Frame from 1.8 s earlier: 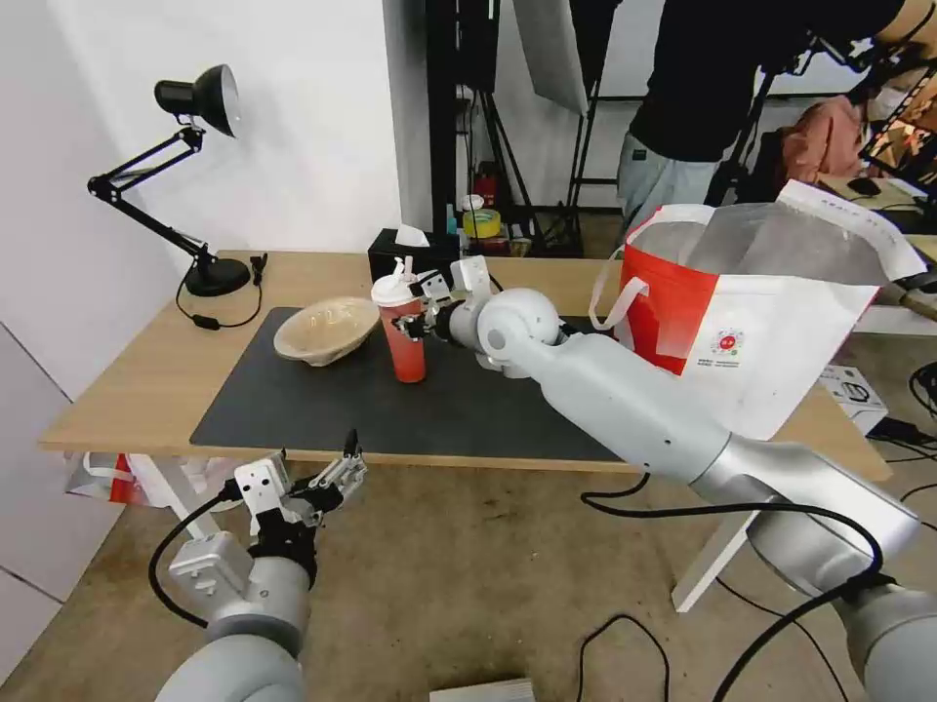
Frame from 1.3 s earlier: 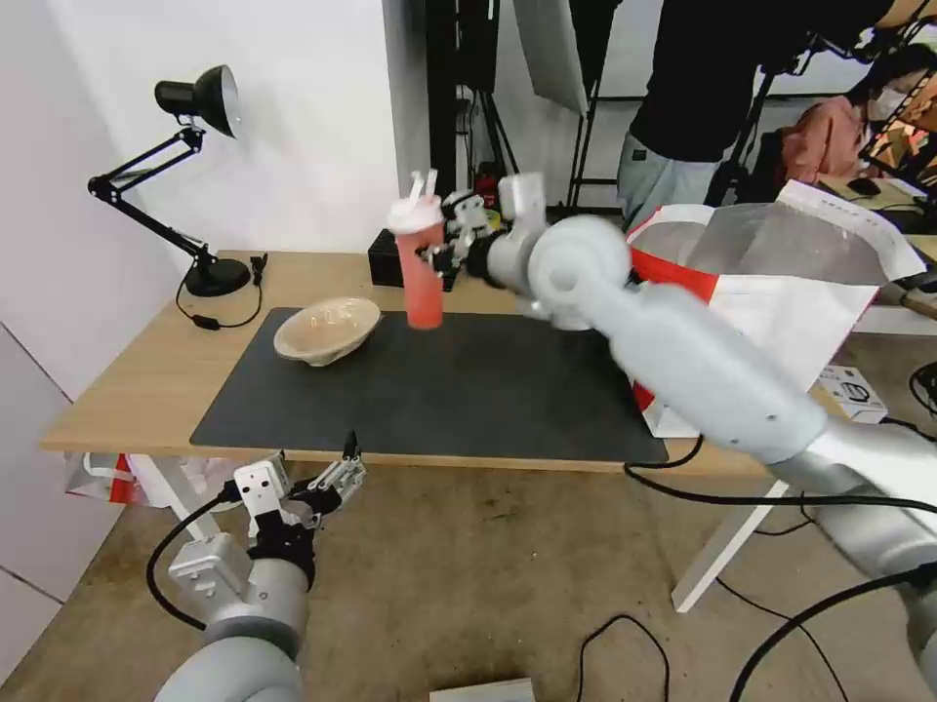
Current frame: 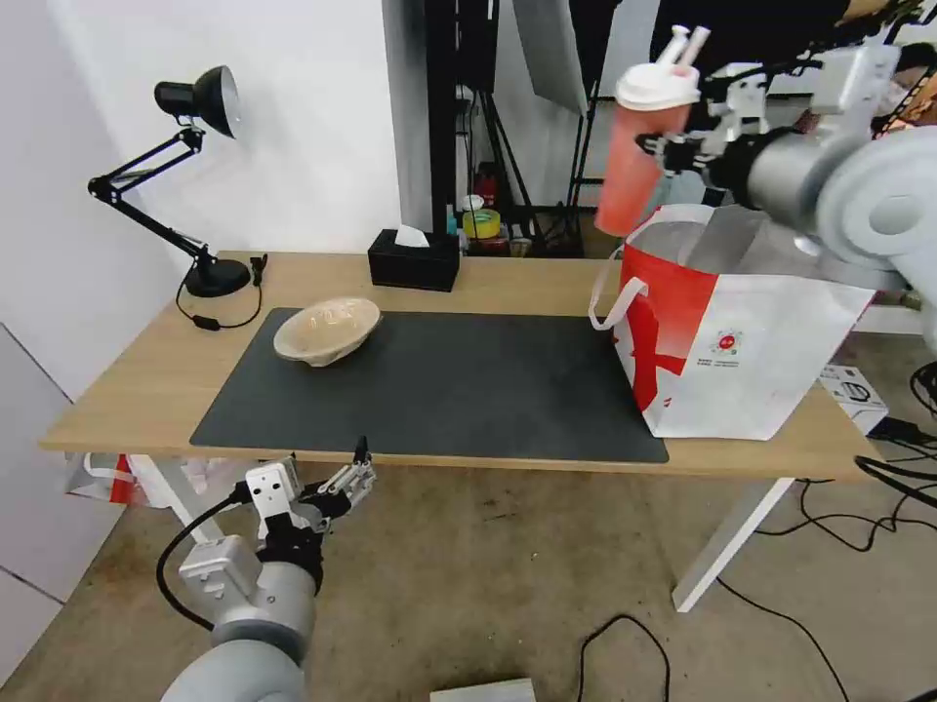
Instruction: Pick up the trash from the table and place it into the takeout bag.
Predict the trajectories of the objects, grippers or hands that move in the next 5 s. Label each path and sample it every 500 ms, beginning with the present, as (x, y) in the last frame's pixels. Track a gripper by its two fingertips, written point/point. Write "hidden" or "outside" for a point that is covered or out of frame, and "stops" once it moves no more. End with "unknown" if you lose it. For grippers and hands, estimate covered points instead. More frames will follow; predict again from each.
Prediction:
red drink cup with white lid: (641, 146) (701, 154) (741, 162) (732, 199) hidden hidden hidden hidden hidden hidden hidden
robot's right gripper: (643, 138)/(640, 138) (714, 147)/(712, 147) (743, 154)/(741, 154) (737, 193)/(734, 193) (752, 198)/(710, 201) (782, 191)/(710, 198) (713, 121)/(645, 115) (652, 179)/(575, 181) (643, 306)/(564, 316) (653, 404)/(571, 403) (669, 451)/(583, 445)

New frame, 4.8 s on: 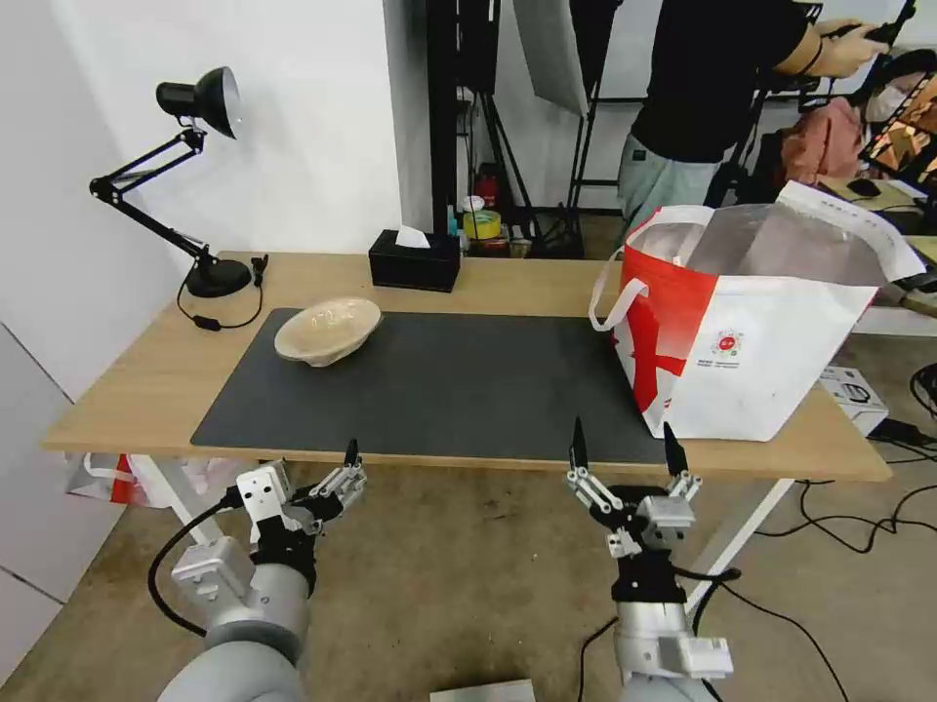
robot's left gripper: (282, 466)/(355, 442) (281, 466)/(355, 443) (281, 465)/(354, 441) (281, 464)/(355, 441) (270, 454)/(345, 431) (235, 375)/(311, 353) (260, 399)/(302, 348) (265, 401)/(294, 340) (253, 379)/(280, 319) (260, 379)/(288, 322) (266, 376)/(294, 320)
robot's right gripper: (665, 424)/(580, 421) (667, 469)/(582, 463) (667, 476)/(583, 470) (661, 483)/(578, 478) stops

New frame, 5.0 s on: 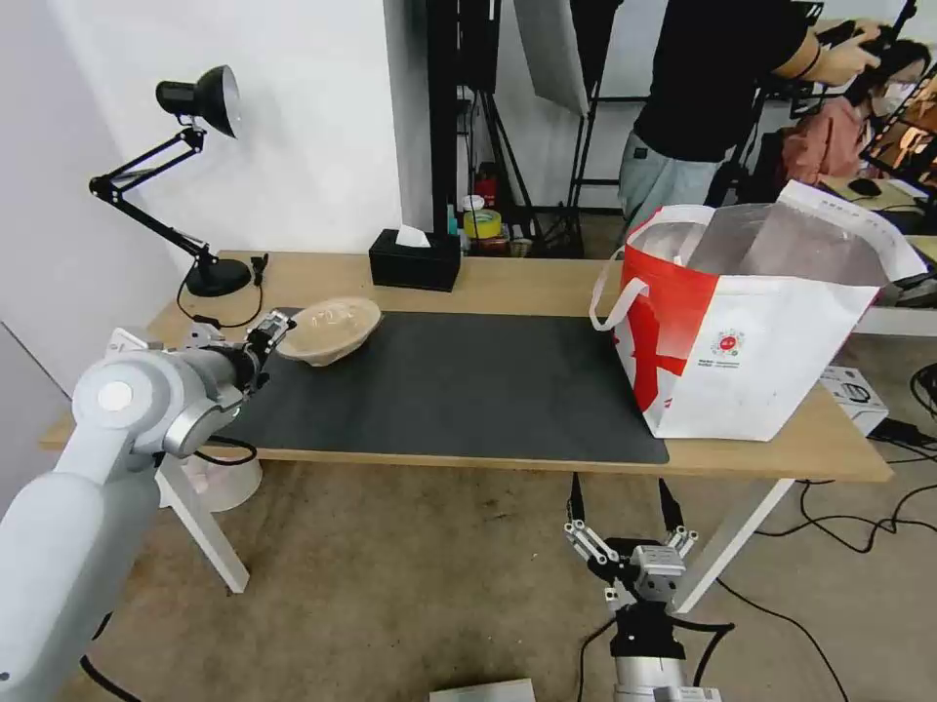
robot's left gripper: (266, 376)/(294, 320) (270, 365)/(296, 309) (263, 363)/(286, 308) (263, 367)/(284, 313) (276, 368)/(296, 316) (285, 362)/(304, 310) (293, 361)/(312, 309) (294, 359)/(311, 307) (300, 358)/(316, 306) (307, 349)/(318, 313) (309, 334)/(312, 325)

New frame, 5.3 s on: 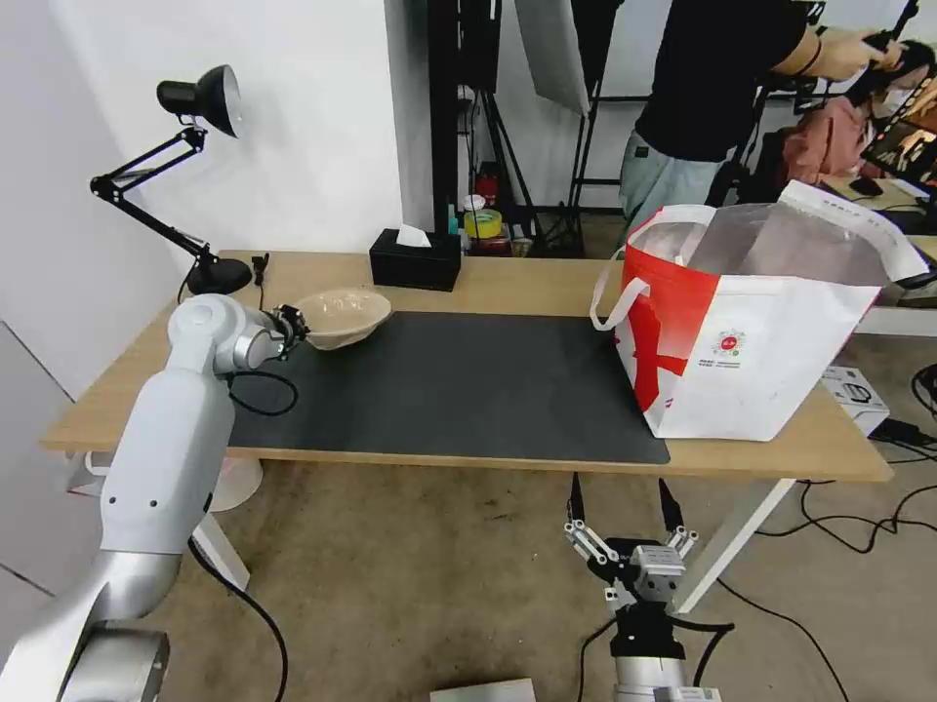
beige disposable bowl: (338, 317) (338, 300) (357, 162) (507, 102) (657, 41) (725, 102) (698, 139) (685, 182) (686, 195) (695, 204) (699, 219)
robot's left gripper: (308, 330)/(308, 330) (304, 316)/(304, 316) (313, 192)/(313, 192) (437, 34)/(438, 34) (581, 50)/(582, 50) (651, 110)/(651, 110) (634, 138)/(635, 138) (619, 192)/(619, 191) (629, 184)/(629, 184) (647, 183)/(647, 183) (646, 202)/(647, 202)

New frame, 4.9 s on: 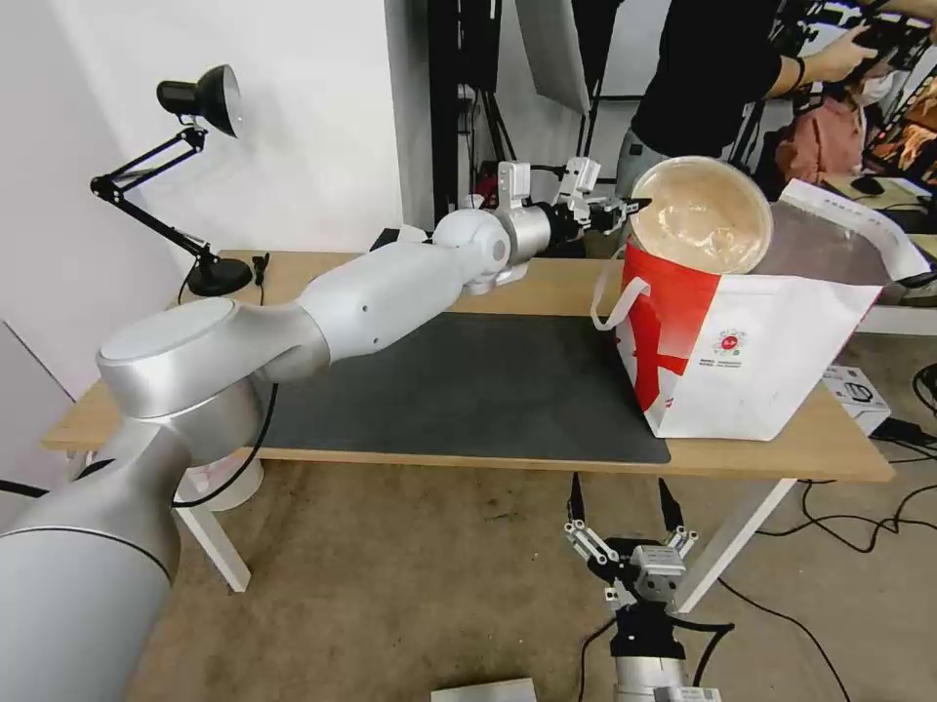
robot's left gripper: (647, 201)/(648, 201) (643, 207)/(643, 207) (642, 203)/(642, 203) (636, 186)/(661, 193) (625, 170)/(675, 181) (593, 94)/(654, 95) (424, 16)/(492, 34) (249, 132)/(326, 164) (269, 266)/(344, 284) (278, 354)/(359, 370) (253, 402)/(340, 406)

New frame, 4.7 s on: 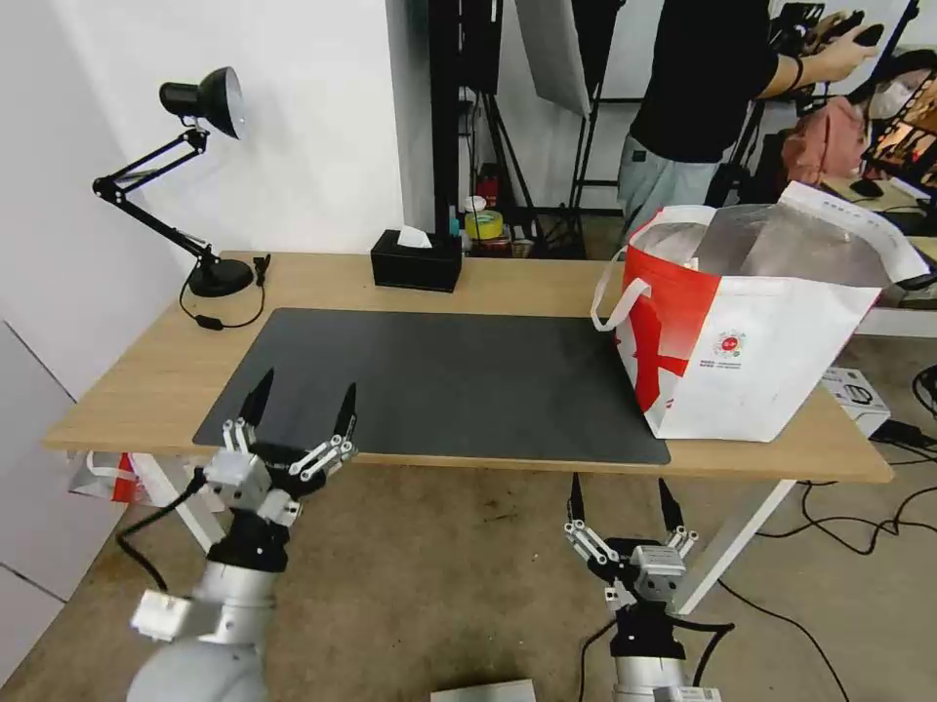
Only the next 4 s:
robot's left gripper: (268, 379)/(353, 390) (256, 418)/(342, 419) (274, 445)/(357, 445) (283, 454)/(363, 456) (280, 454)/(361, 457) stops

